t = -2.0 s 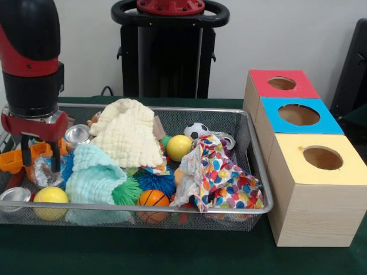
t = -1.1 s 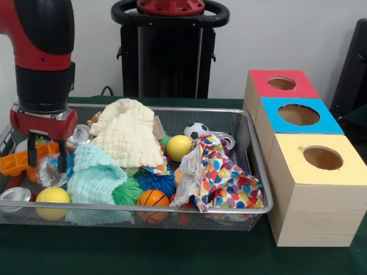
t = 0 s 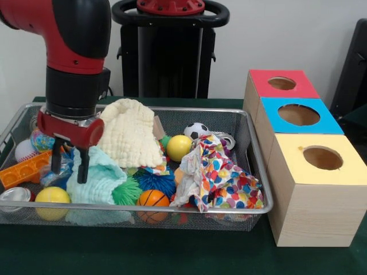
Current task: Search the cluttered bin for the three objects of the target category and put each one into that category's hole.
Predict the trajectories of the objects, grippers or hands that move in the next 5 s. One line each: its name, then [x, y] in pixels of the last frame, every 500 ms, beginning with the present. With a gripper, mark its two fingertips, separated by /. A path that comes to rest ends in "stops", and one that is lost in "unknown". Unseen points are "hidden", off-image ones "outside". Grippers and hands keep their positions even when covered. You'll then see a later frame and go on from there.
crushed clear plastic bottle: [57, 171] [53, 170] [47, 167] [38, 171] [38, 171] [38, 171] [36, 173] stops
gripper: [75, 180]/[56, 173] [64, 175]/[45, 166] [57, 160]/[39, 151] [56, 153]/[38, 143] [50, 153]/[33, 143] [30, 157]/[20, 145] [18, 155]/[11, 143] [31, 158]/[23, 145] [31, 159]/[23, 146] [33, 160]/[25, 147] [36, 165]/[28, 152]

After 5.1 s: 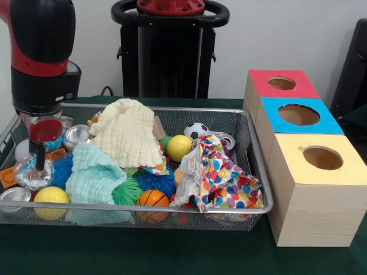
crushed clear plastic bottle: [34, 173] [34, 176] [35, 174] [38, 161] [41, 133] [68, 107] [105, 93] [137, 94] [184, 98] [214, 99] [233, 98]
gripper: [36, 165]/[29, 154] [32, 161]/[32, 160] [34, 161]/[34, 160] [35, 142]/[35, 141] [36, 111]/[36, 111] [56, 83]/[55, 83] [99, 70]/[98, 70] [129, 74]/[128, 73] [180, 82]/[179, 82] [215, 84]/[213, 84] [229, 84]/[228, 83]

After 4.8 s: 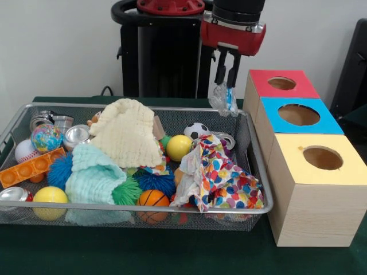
crushed clear plastic bottle: [224, 100] [247, 94] [271, 91] [281, 95] [283, 102] [287, 107] [290, 110] [293, 110] [293, 111] hidden hidden
gripper: [221, 84]/[219, 84] [241, 82]/[240, 81] [270, 75]/[269, 75] [281, 80]/[279, 79] [280, 87]/[278, 87] [286, 94]/[284, 94] [289, 98]/[288, 97] [294, 97]/[293, 96] [294, 97]/[292, 96] [298, 100]/[284, 98] [299, 100]/[277, 96]

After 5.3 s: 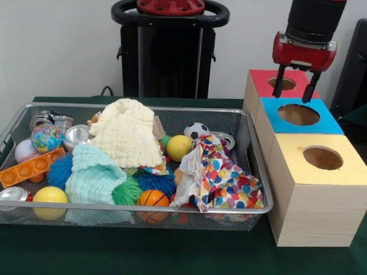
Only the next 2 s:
gripper: [297, 100]/[276, 96] [266, 99]/[243, 94] [214, 91]/[191, 85] [173, 80]/[150, 73] [170, 75]/[147, 67]

